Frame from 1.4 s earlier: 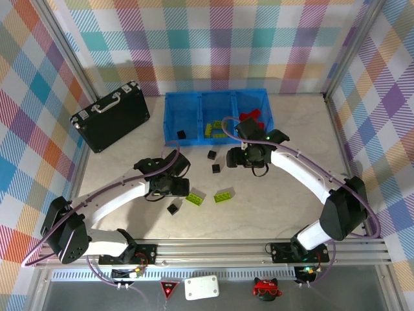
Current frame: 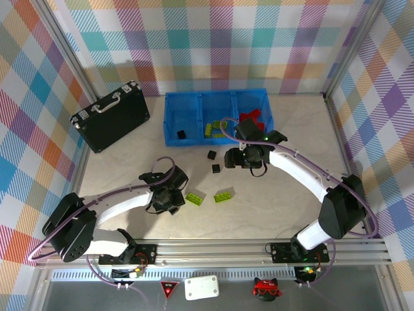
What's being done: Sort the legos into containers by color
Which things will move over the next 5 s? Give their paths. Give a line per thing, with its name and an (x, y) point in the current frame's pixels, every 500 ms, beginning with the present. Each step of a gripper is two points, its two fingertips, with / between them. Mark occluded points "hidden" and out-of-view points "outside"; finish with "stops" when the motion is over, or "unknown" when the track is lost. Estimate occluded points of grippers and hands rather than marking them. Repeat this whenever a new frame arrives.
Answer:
black lego brick: (173, 209) hidden hidden hidden hidden hidden hidden (177, 124) stops
black lego brick: (181, 135) (181, 135) (181, 135) (181, 135) (181, 135) (187, 136) stops
robot's left gripper: (165, 207)/(178, 202) (166, 211)/(175, 208) (167, 202)/(174, 200) (171, 156)/(178, 154) (180, 133)/(186, 131) (187, 136)/(192, 134) (184, 138)/(194, 135) (178, 124)/(188, 121) (165, 148)/(176, 144) (156, 176)/(167, 172) (155, 182)/(166, 177)
robot's right gripper: (229, 164)/(245, 164) (230, 166)/(246, 166) (231, 166)/(247, 166) (238, 169)/(254, 169) (245, 172)/(262, 172) (249, 176)/(266, 177) (249, 176)/(266, 177) (245, 178)/(261, 179) (237, 183)/(253, 183) (230, 190)/(245, 189) (213, 195)/(232, 191)

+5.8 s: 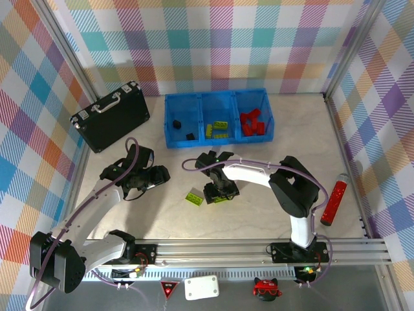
lime green lego brick: (222, 197) (221, 195) (217, 174) (217, 144) (220, 133) stops
robot's left gripper: (155, 182)/(166, 177) (154, 182)/(166, 177) (154, 182)/(165, 177) (151, 182)/(163, 177) (150, 182)/(162, 178) (150, 181)/(162, 176) (153, 181)/(166, 176) (170, 184)/(187, 183) (182, 189)/(203, 196) (183, 193)/(202, 202) (186, 195)/(200, 203)
robot's right gripper: (213, 201)/(229, 196) (214, 201)/(228, 197) (208, 181)/(223, 176) (211, 143)/(225, 140) (216, 132)/(229, 130) (214, 135)/(229, 133) (215, 122)/(231, 121) (226, 136)/(243, 135) (240, 157)/(257, 157) (244, 161)/(262, 161) (245, 161)/(262, 161)

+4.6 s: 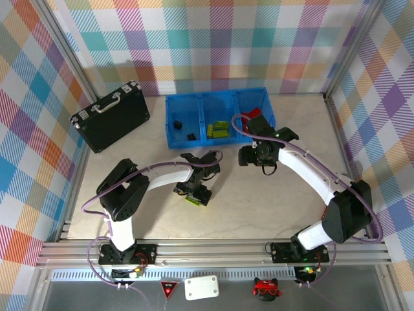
lime green lego brick: (194, 199) (194, 198) (194, 198) (193, 198) hidden hidden hidden hidden hidden hidden (221, 127)
robot's left gripper: (184, 194)/(201, 202) (186, 196)/(200, 202) (187, 196)/(199, 202) (190, 192)/(203, 197) (206, 161)/(219, 164) (217, 127)/(230, 128) (215, 119)/(228, 120) (214, 120)/(226, 120) (211, 119)/(228, 120) (212, 114)/(229, 114) (202, 134)/(218, 134)
robot's right gripper: (244, 161)/(262, 161) (245, 161)/(262, 161) (246, 161)/(264, 161) (248, 162)/(265, 163) (253, 165)/(271, 166) (257, 171)/(275, 172) (258, 171)/(276, 172) (260, 173)/(278, 174) (261, 174)/(279, 176) (255, 173)/(272, 174) (248, 173)/(262, 174)

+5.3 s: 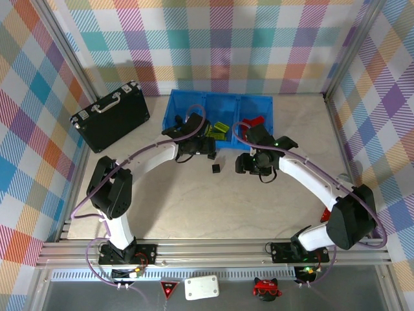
black lego brick: (212, 155) hidden hidden hidden hidden hidden hidden hidden hidden (178, 139) hidden
robot's left gripper: (195, 147)/(211, 147) (200, 157)/(213, 158) (206, 156)/(217, 157) (209, 156)/(216, 157) (205, 148)/(211, 148) (183, 130)/(190, 130) (180, 126)/(186, 126) (174, 138)/(180, 139) (170, 133)/(181, 134) (172, 131)/(184, 131) (190, 152)/(207, 152)
robot's right gripper: (240, 169)/(254, 170) (241, 170)/(255, 171) (241, 171)/(255, 172) (242, 172)/(256, 173) (242, 172)/(256, 173) (242, 172)/(256, 173) (244, 175)/(258, 176) (245, 177)/(260, 178) (244, 178)/(259, 179) (244, 177)/(258, 178) (244, 174)/(258, 175)

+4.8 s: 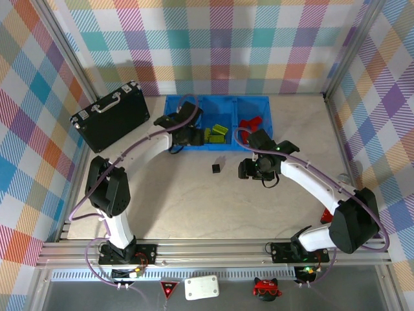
black lego brick: (216, 168) (216, 168) hidden hidden hidden hidden hidden hidden hidden (184, 132) (184, 132)
robot's left gripper: (183, 139)/(198, 139) (200, 160)/(217, 160) (209, 170)/(221, 171) (213, 170)/(222, 170) (215, 169)/(221, 170) (213, 163)/(219, 163) (181, 139)/(188, 138) (178, 130)/(184, 129) (179, 130)/(185, 129) (177, 131)/(186, 129) (166, 114)/(177, 112)
robot's right gripper: (243, 175)/(257, 176) (248, 176)/(262, 177) (255, 177)/(269, 178) (256, 177)/(270, 179) (256, 178)/(270, 179) (255, 178)/(270, 179) (254, 179)/(268, 180) (254, 179)/(268, 181) (255, 180)/(269, 181) (255, 180)/(269, 182) (258, 172)/(273, 174)

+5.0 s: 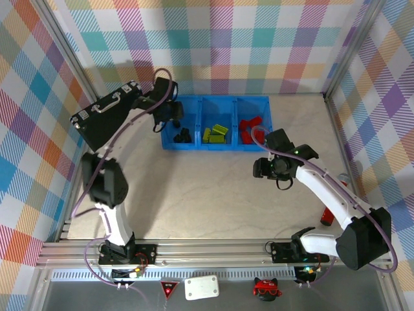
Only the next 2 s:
robot's left gripper: (166, 114)/(177, 112) (128, 155)/(148, 150) (116, 170)/(138, 162) (115, 162)/(136, 154) (129, 157)/(150, 154)
robot's right gripper: (258, 172)/(273, 174) (268, 161)/(286, 163) (280, 153)/(302, 159) (282, 154)/(304, 158) (275, 152)/(297, 153)

